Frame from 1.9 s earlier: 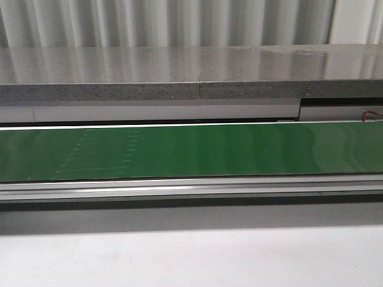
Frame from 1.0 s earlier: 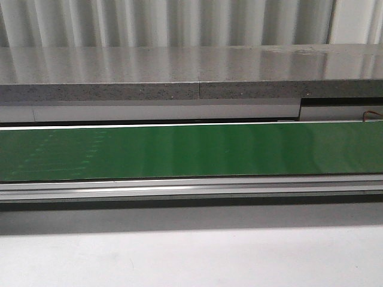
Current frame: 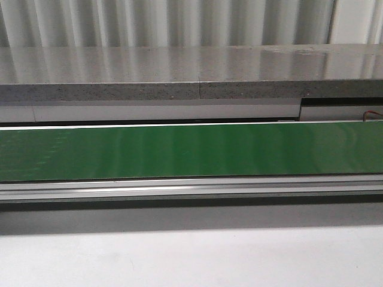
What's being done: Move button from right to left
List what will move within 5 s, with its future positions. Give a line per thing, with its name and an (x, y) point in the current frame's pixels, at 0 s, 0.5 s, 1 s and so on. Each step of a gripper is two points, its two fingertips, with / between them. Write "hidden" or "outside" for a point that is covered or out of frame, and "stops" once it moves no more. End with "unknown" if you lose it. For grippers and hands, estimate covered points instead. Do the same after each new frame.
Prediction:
push button with yellow cap and blue base: hidden hidden hidden hidden hidden hidden hidden hidden (381, 129) (370, 131) (353, 133)
robot's right gripper: outside outside outside outside outside outside outside outside (375, 103)/outside outside outside

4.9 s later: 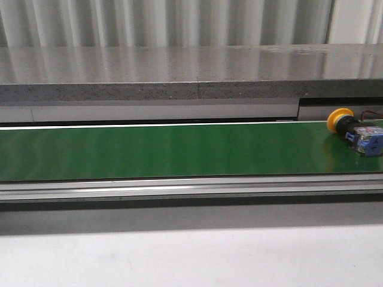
push button with yellow cap and blue base: (357, 133) (337, 133) (316, 134) (297, 134) (277, 135) (257, 135) (236, 135) (215, 136) (195, 136) (174, 137) (154, 138)
robot's left gripper: outside outside outside outside outside outside outside (21, 84)/(60, 71) (132, 115)/(170, 103) (135, 140)/(174, 133) (128, 145)/(165, 140)

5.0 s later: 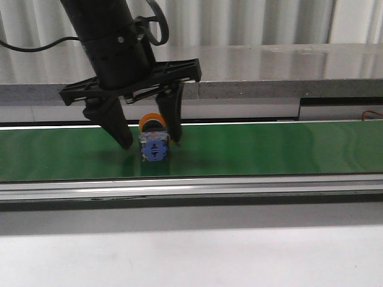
push button with yellow cap and blue base: (154, 138) (130, 138) (78, 106) hidden hidden hidden hidden hidden hidden hidden hidden
robot's left gripper: (128, 145)/(165, 140) (112, 146)/(134, 146) (62, 114)/(84, 114) outside outside outside outside outside outside outside outside

